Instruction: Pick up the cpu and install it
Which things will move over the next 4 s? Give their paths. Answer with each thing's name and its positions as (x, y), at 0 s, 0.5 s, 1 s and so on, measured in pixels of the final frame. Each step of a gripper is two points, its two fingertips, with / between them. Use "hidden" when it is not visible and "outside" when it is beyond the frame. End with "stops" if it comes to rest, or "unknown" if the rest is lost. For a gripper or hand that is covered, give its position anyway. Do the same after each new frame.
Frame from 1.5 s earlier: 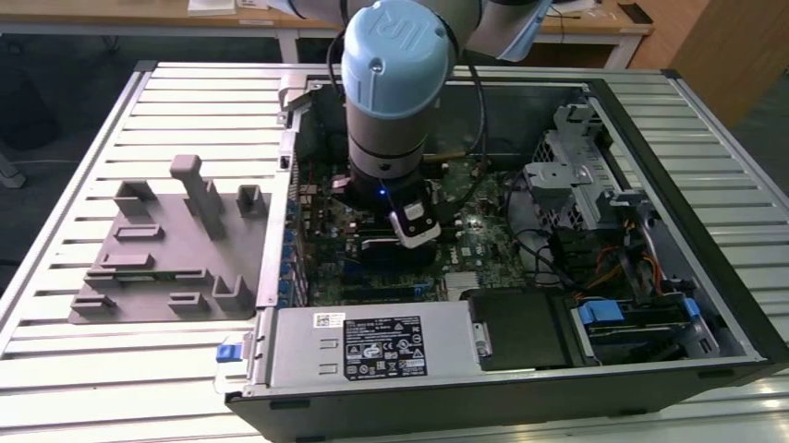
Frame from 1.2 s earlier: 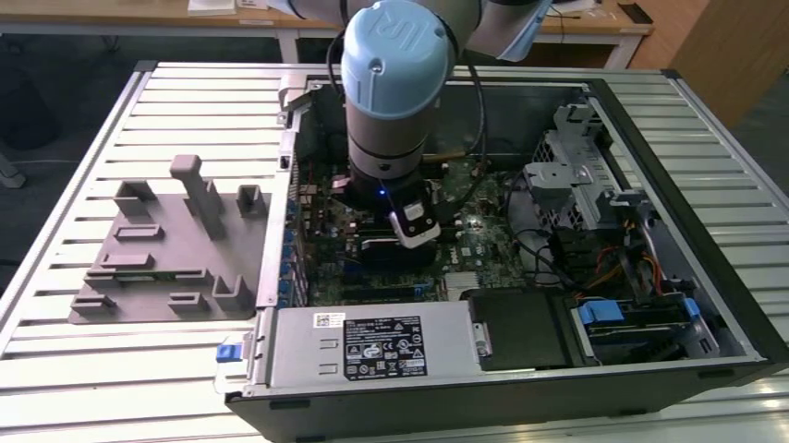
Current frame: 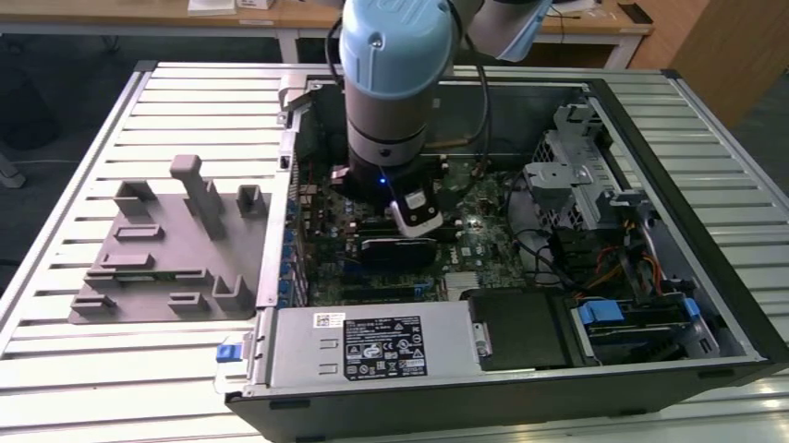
gripper: (380, 213)/(379, 213) (380, 209)/(379, 209) (382, 212)/(382, 212) (387, 213)/(386, 213) (388, 208)/(388, 208) (392, 209)/(392, 209) (396, 205)/(396, 205) (403, 202)/(403, 202) (410, 198)/(410, 198)

